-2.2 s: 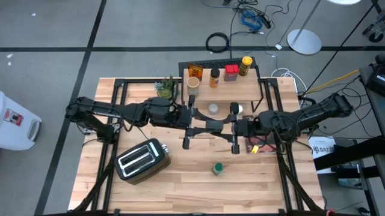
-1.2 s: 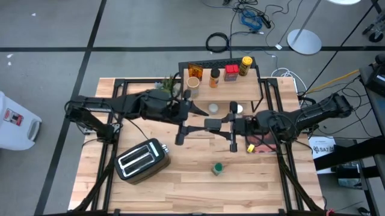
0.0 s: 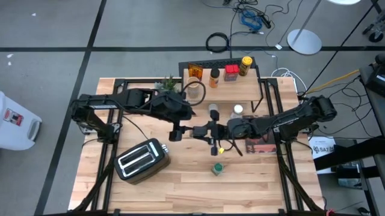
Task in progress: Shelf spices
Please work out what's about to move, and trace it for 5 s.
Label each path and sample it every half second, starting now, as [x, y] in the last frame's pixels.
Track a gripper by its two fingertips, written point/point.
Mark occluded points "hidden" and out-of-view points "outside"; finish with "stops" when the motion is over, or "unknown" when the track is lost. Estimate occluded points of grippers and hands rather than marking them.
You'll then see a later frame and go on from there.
dark rectangular spice tin: [198, 133] [197, 133] [196, 135] hidden hidden hidden hidden hidden hidden [205, 101] [208, 100]
robot's left gripper: [195, 114]/[194, 128] [192, 122]/[190, 136] [198, 125]/[196, 139] [200, 127]/[198, 140] [199, 126]/[197, 140] [198, 129]/[197, 137] [198, 128]/[197, 135] [201, 123]/[200, 129] [203, 104]/[203, 111] [205, 98]/[204, 104] [209, 97]/[209, 103]
robot's right gripper: [194, 136]/[195, 130] [194, 137]/[194, 132] [192, 140]/[192, 135] [192, 141]/[192, 136] [192, 141]/[192, 136] [192, 140]/[192, 135] [192, 138]/[192, 132] [198, 135]/[199, 126] [203, 132]/[205, 124] [214, 119]/[218, 110] [221, 106]/[224, 96]

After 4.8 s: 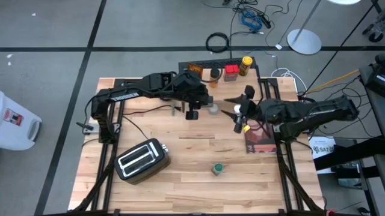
dark rectangular spice tin: [207, 100] [209, 100] [210, 99] [210, 98] [210, 97] [211, 95] [213, 93] [215, 91] [220, 89] [225, 87] [230, 88]
robot's left gripper: [207, 97]/[207, 103] [210, 96]/[210, 102] [210, 96]/[210, 102] [209, 96]/[208, 103] [209, 96]/[208, 103] [209, 91]/[209, 101] [210, 92]/[210, 100] [212, 94]/[211, 101] [211, 101]/[209, 108] [213, 112]/[211, 120] [211, 126]/[208, 134]
robot's right gripper: [221, 110]/[224, 101] [221, 102]/[223, 91] [213, 102]/[214, 89] [210, 100]/[211, 92] [211, 97]/[211, 92] [212, 93]/[213, 88] [214, 94]/[215, 89] [219, 89]/[220, 85] [222, 90]/[223, 85] [227, 87]/[228, 83] [232, 88]/[233, 84]

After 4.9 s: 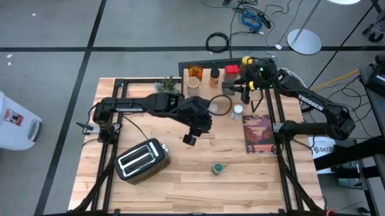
dark rectangular spice tin: [228, 88] [238, 89] [242, 88] [247, 88] stops
robot's left gripper: [211, 124]/[209, 132] [211, 130]/[208, 137] [211, 132]/[208, 140] [211, 132]/[208, 140] [211, 133]/[208, 140] [211, 133]/[207, 141] [209, 134]/[206, 142] [208, 134]/[205, 142] [209, 134]/[205, 142] [210, 138]/[207, 145] [213, 145]/[210, 152]
robot's right gripper: [230, 88]/[231, 84] [240, 89]/[241, 86] [245, 89]/[246, 85] [250, 90]/[252, 86] [252, 93]/[255, 87] [253, 92]/[257, 84] [257, 91]/[263, 83] [260, 104]/[264, 95] [260, 110]/[262, 102] [255, 116]/[255, 108] [248, 120]/[248, 112]

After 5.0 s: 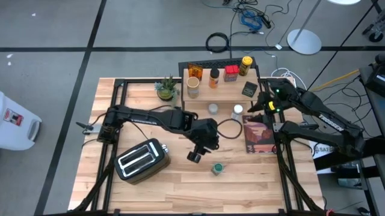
robot's left gripper: [213, 145]/[210, 152] [222, 147]/[220, 155] [231, 128]/[232, 135] [235, 129]/[236, 135] [235, 126]/[237, 133] [224, 142]/[223, 149] [219, 156]/[214, 169] [220, 162]/[215, 176] [221, 161]/[216, 175] [221, 163]/[217, 174] [221, 164]/[218, 173]
robot's right gripper: [248, 120]/[248, 112] [247, 122]/[247, 115] [245, 115]/[249, 109] [243, 114]/[248, 108] [241, 114]/[247, 108] [239, 120]/[243, 113] [237, 125]/[240, 117] [237, 127]/[240, 119] [237, 132]/[239, 124] [234, 134]/[236, 125] [234, 134]/[236, 125]

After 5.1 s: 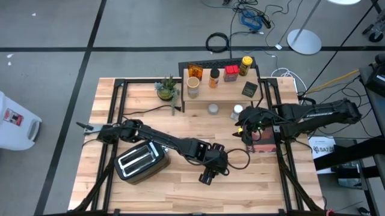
green-lidded spice jar: [217, 169] [217, 169] hidden hidden hidden hidden [215, 113] [220, 110] [223, 110] stops
robot's left gripper: [221, 164]/[218, 173] [220, 164]/[217, 172] [220, 161]/[217, 170] [218, 156]/[215, 166] [215, 139]/[214, 149] [212, 116]/[214, 126] [213, 104]/[216, 113] [217, 103]/[221, 111] [220, 103]/[225, 111] [220, 104]/[225, 112] [221, 108]/[224, 118]
robot's right gripper: [233, 134]/[235, 126] [233, 134]/[235, 126] [234, 134]/[236, 126] [234, 134]/[236, 126] [233, 134]/[235, 125] [227, 136]/[228, 126] [215, 131]/[220, 121] [218, 120]/[227, 113] [221, 115]/[231, 109] stops

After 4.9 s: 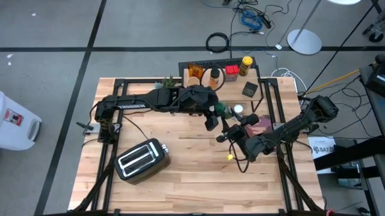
robot's left gripper: [220, 107]/[224, 116] [220, 112]/[222, 123] [211, 101]/[211, 114] [215, 96]/[213, 109] [220, 96]/[216, 112] [221, 94]/[217, 112] [224, 97]/[221, 113] [223, 99]/[219, 114] [222, 98]/[218, 113] [221, 100]/[218, 111] [221, 98]/[218, 109]
robot's right gripper: [222, 113]/[230, 108] [228, 115]/[235, 109] [229, 121]/[235, 113] [227, 122]/[229, 113] [223, 120]/[224, 111] [221, 118]/[222, 109] stops

